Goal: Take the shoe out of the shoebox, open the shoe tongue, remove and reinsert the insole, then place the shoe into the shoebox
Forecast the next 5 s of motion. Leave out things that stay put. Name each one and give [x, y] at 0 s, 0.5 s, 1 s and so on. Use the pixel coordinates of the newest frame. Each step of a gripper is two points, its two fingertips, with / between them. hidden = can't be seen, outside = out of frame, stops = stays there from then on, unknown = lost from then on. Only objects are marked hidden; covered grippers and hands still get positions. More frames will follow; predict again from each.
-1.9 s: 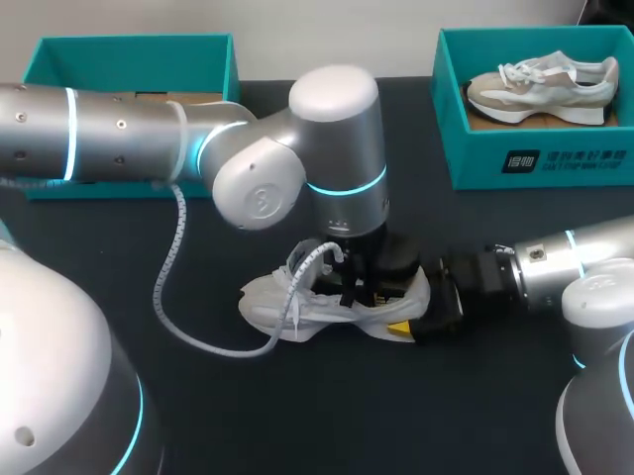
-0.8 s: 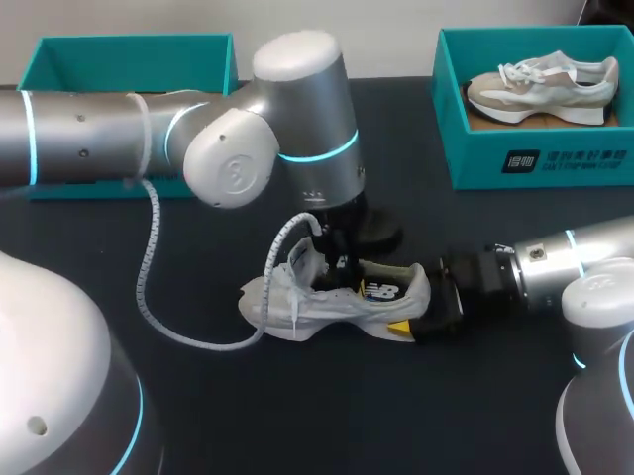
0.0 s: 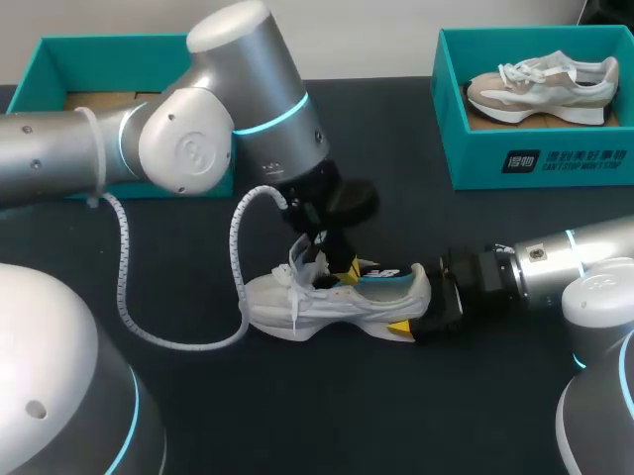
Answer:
black and blue insole: [343, 289] [352, 281] [354, 284] [354, 285] [354, 284] [358, 277] [373, 253] [386, 200] [379, 173] [367, 152] [362, 159]
robot's left gripper: [353, 284]/[352, 285] [373, 275]/[372, 276] [383, 268]/[375, 290] [380, 268]/[374, 295] [387, 271]/[383, 299] [393, 282]/[393, 285] [406, 247]/[406, 250] [418, 185]/[417, 188] [400, 156]/[400, 159] [387, 135]/[387, 138] [376, 125]/[376, 126]

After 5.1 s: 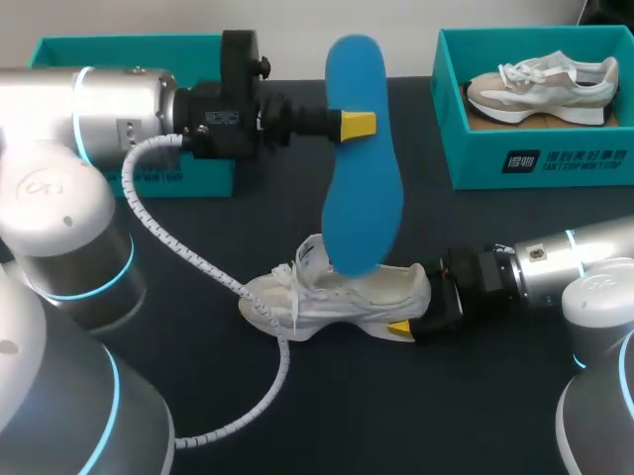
black and blue insole: [362, 161] [366, 159] [379, 167] [394, 178] [402, 184] [401, 184] stops
robot's left gripper: [374, 125]/[375, 127] [378, 124]/[379, 124] [397, 102]/[397, 101] [420, 127]/[420, 126] stops
robot's right gripper: [388, 332]/[385, 294] [388, 332]/[385, 294] [388, 332]/[385, 294] [388, 332]/[385, 294] [388, 332]/[385, 294] [388, 332]/[385, 294] [388, 332]/[385, 294] [388, 332]/[385, 294] [390, 330]/[388, 286] [400, 318]/[400, 275] [400, 318]/[407, 275]

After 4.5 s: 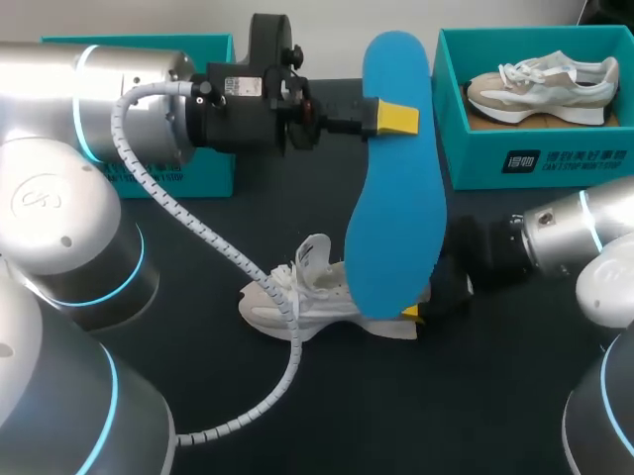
white and beige sneaker: [335, 298] [335, 298] [335, 298] [335, 298] [335, 298] [335, 298] [335, 298] [335, 298] [335, 298] [338, 300] [346, 288]
robot's right gripper: [400, 318]/[400, 275] [400, 318]/[407, 275] [397, 311]/[406, 266] [403, 306]/[411, 260] [404, 305]/[410, 258] [398, 303]/[405, 256] [383, 292]/[393, 246] [355, 295]/[363, 257] [355, 297]/[358, 278] [358, 289]/[359, 288] [365, 274]/[367, 272]

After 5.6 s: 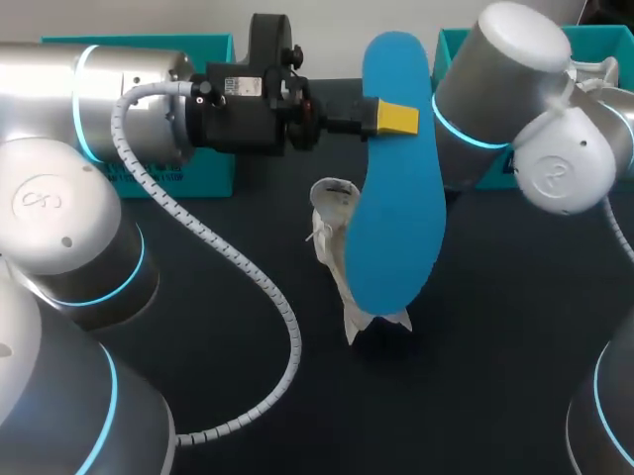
white and beige sneaker: [359, 263] [352, 266] [347, 273] [345, 279] stops
robot's right gripper: [375, 265]/[376, 264] [367, 260]/[369, 260] [359, 274]/[361, 274] [362, 284]/[364, 284] [348, 272]/[378, 276] [367, 260]/[407, 275] [374, 229]/[400, 257] [416, 208]/[419, 243] [425, 190]/[427, 229] stops

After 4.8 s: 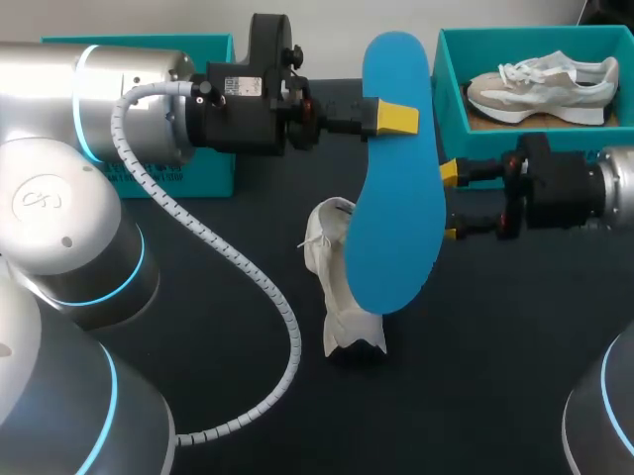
black and blue insole: [396, 183] [383, 165] [330, 150] [315, 149] [307, 160] [308, 183] [308, 200] [320, 212] [341, 220] [361, 225] [366, 216]
robot's left gripper: [416, 128]/[417, 127] [400, 138]/[400, 138] [344, 140]/[344, 143] [324, 148]/[324, 151] [314, 157]/[315, 161] [320, 192]/[320, 195] [315, 202]/[315, 205] [326, 237]/[326, 239] [355, 245]/[355, 246] [376, 251]/[376, 253] [377, 246]/[377, 247]
robot's right gripper: [424, 189]/[427, 228] [424, 189]/[427, 228] [424, 189]/[426, 228] [424, 189]/[427, 228] [425, 189]/[427, 228] [424, 189]/[427, 228] [424, 189]/[426, 228] [405, 186]/[407, 226] [374, 192]/[377, 219] [367, 198]/[368, 212] [364, 205]/[364, 207]

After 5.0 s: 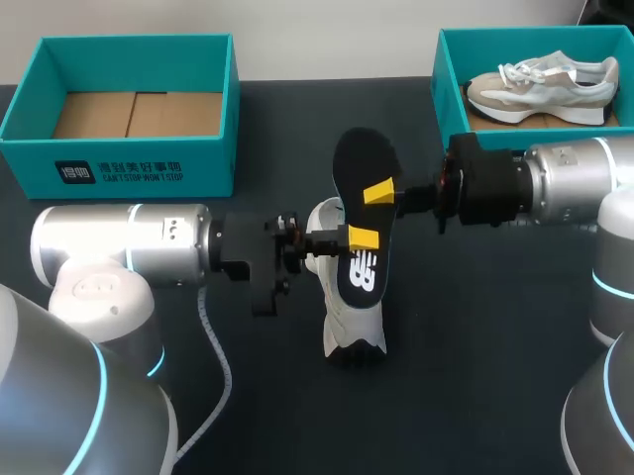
black and blue insole: [366, 216] [367, 216] [376, 220] [373, 225] [369, 227] [368, 227] [368, 229] [369, 230] [371, 228] [374, 227] [377, 226]
robot's left gripper: [377, 246]/[377, 247] [368, 238]/[367, 250] [317, 199]/[308, 231] [331, 178]/[300, 210] [344, 173]/[295, 197] [353, 168]/[293, 184] [382, 153]/[317, 171] [389, 159]/[323, 168] [395, 158]/[328, 165] [393, 152]/[328, 164] [350, 162]/[291, 186]
robot's right gripper: [364, 205]/[364, 207] [364, 206]/[364, 208] [374, 210]/[374, 212] [371, 218]/[371, 220] [366, 218]/[367, 220] [366, 218]/[366, 220] [365, 220]/[365, 222] [366, 220]/[366, 222] [370, 218]/[370, 220] [371, 218]/[371, 219] [376, 216]/[376, 218]

